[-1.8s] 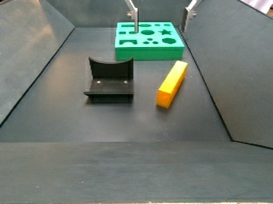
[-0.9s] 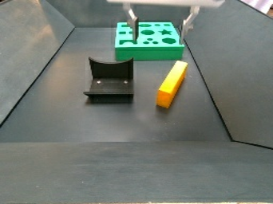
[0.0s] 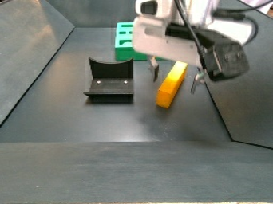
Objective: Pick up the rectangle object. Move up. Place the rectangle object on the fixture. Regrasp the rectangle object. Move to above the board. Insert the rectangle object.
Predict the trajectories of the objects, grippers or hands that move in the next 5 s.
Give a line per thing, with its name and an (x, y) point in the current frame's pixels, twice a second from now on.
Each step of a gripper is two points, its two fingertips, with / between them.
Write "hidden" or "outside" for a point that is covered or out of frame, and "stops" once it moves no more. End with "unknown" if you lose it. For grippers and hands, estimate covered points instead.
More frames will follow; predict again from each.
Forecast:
yellow rectangular block: (172, 84) (173, 85) (174, 86) (174, 86) (174, 85) (176, 77) (178, 62) (182, 41) (175, 21) (151, 11) (134, 10)
gripper: (156, 83)/(189, 92) (150, 94)/(181, 104) (160, 97)/(174, 102) (161, 98)/(175, 102) (161, 96)/(175, 101) (162, 89)/(176, 93) (163, 75)/(179, 79) (166, 53)/(184, 57) (159, 28)/(178, 32) (139, 16)/(157, 19) (123, 15)/(141, 18)

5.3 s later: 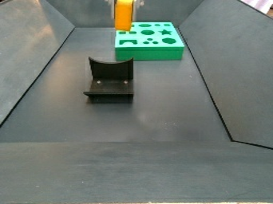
yellow rectangular block: (125, 10) (113, 14) (109, 24) (110, 35) hidden hidden (110, 55) stops
gripper: (114, 17)/(132, 20) (102, 27)/(120, 28) (100, 30)/(117, 30) (104, 59)/(119, 58) (104, 81)/(117, 81) (97, 84)/(122, 84) (90, 69)/(123, 70) (86, 48)/(122, 48) (83, 13)/(120, 13) outside outside

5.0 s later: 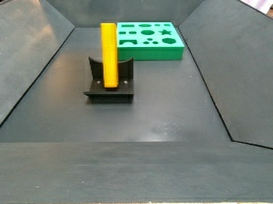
yellow rectangular block: (110, 55) (110, 55) (110, 55) (110, 55) (110, 55) (110, 55) (109, 54) (107, 49) (100, 31) (93, 13) hidden
gripper: outside outside outside outside outside (91, 21)/(125, 19) (94, 45)/(125, 43) (101, 45)/(115, 43) (93, 21)/(109, 19) outside outside

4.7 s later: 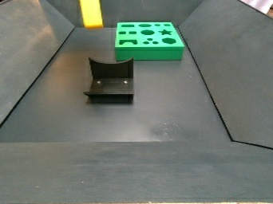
yellow rectangular block: (90, 6) hidden hidden hidden hidden hidden hidden hidden hidden hidden (145, 1)

